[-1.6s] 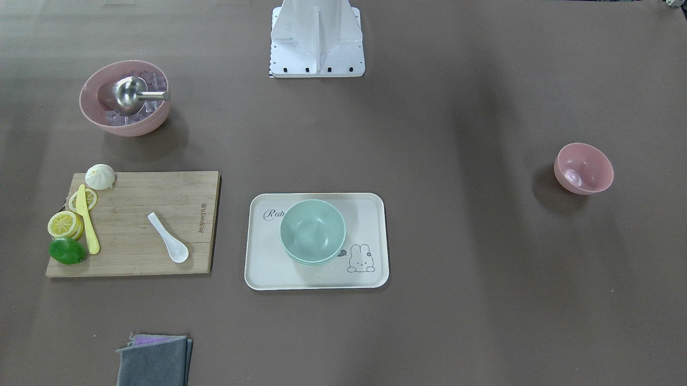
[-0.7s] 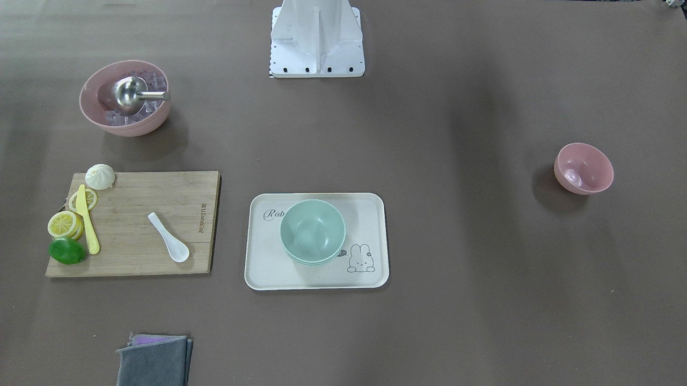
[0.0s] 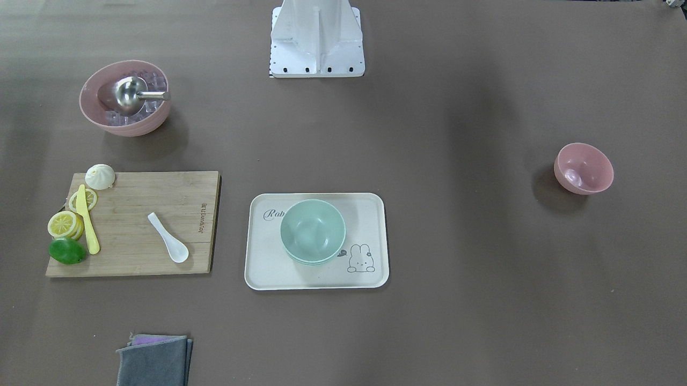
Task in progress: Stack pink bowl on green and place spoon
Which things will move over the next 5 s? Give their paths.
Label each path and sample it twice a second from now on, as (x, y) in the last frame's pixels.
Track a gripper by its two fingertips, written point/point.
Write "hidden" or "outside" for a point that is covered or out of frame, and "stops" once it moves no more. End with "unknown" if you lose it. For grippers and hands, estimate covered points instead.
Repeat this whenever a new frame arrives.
small pink bowl: (584, 168) (584, 168) (584, 168) (584, 168) (584, 168) (584, 169) (586, 169) (578, 171) (564, 173) (544, 175) (463, 179)
robot's left gripper: outside outside outside outside/(679, 143) (675, 167)/(637, 157) (644, 178)/(609, 167) (625, 182)/(603, 175) (612, 178)/(611, 178) (599, 172)/(598, 172) (574, 178)/(573, 178) (496, 175)/(495, 176)
robot's right gripper: outside outside outside outside (14, 185)/outside (30, 188)/outside stops

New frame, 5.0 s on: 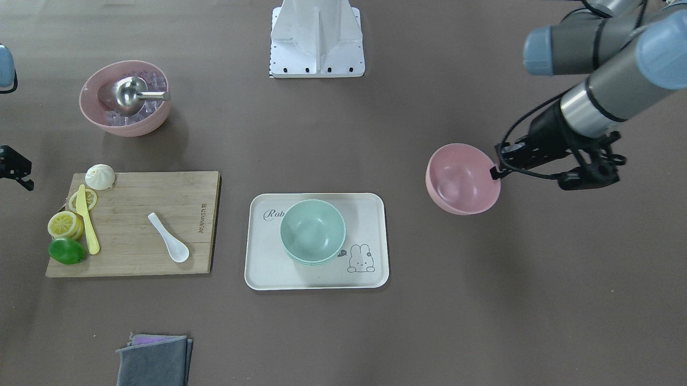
small pink bowl: (463, 179) (402, 195) (342, 211) (315, 219) (314, 223) stops
robot's left gripper: (495, 175)/(493, 176) (389, 182)/(388, 182) (354, 202)/(352, 202) (347, 208)/(345, 208) (345, 210)/(344, 210) (343, 215)/(342, 215) (342, 215)/(340, 215) (345, 215)/(333, 217) (376, 205)/(335, 208) (500, 184)/(458, 179) (667, 170)/(622, 158)
robot's right gripper: (29, 188)/outside (30, 188)/outside (30, 189)/outside (30, 189)/outside (30, 189)/outside (30, 189)/outside (30, 189)/outside (30, 189)/outside (34, 190)/outside (56, 198)/(8, 214) (106, 202)/(61, 222)

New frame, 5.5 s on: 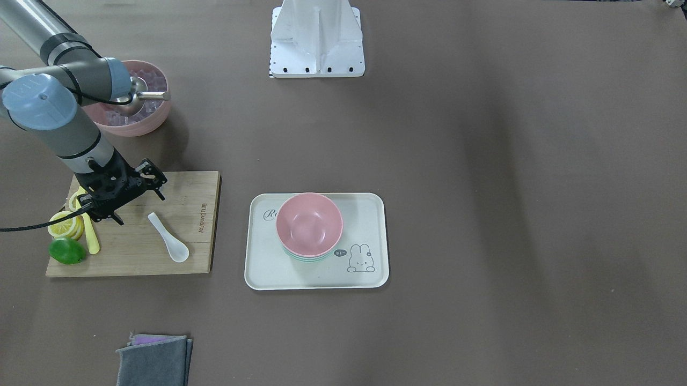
white soup spoon: (170, 239) (170, 239) (170, 239) (170, 239) (170, 240) (171, 241) (183, 243) (229, 230) (281, 216) (298, 216) (305, 218)
robot's right gripper: (159, 201)/(121, 223) (176, 208)/(142, 229) (168, 216)/(148, 228) (162, 221)/(151, 227) (159, 223)/(151, 228) (159, 225)/(152, 229) (173, 222)/(165, 225) (232, 195)/(222, 195) (294, 188)/(285, 187) (310, 188)/(302, 186) (309, 193)/(296, 192)

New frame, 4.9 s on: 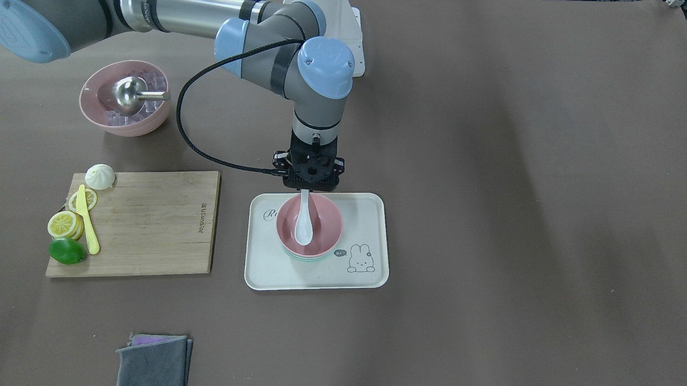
robot's right gripper: (309, 191)/(299, 190) (315, 200)/(275, 197) (265, 227)/(215, 226) (138, 242)/(83, 247) outside outside outside outside stops

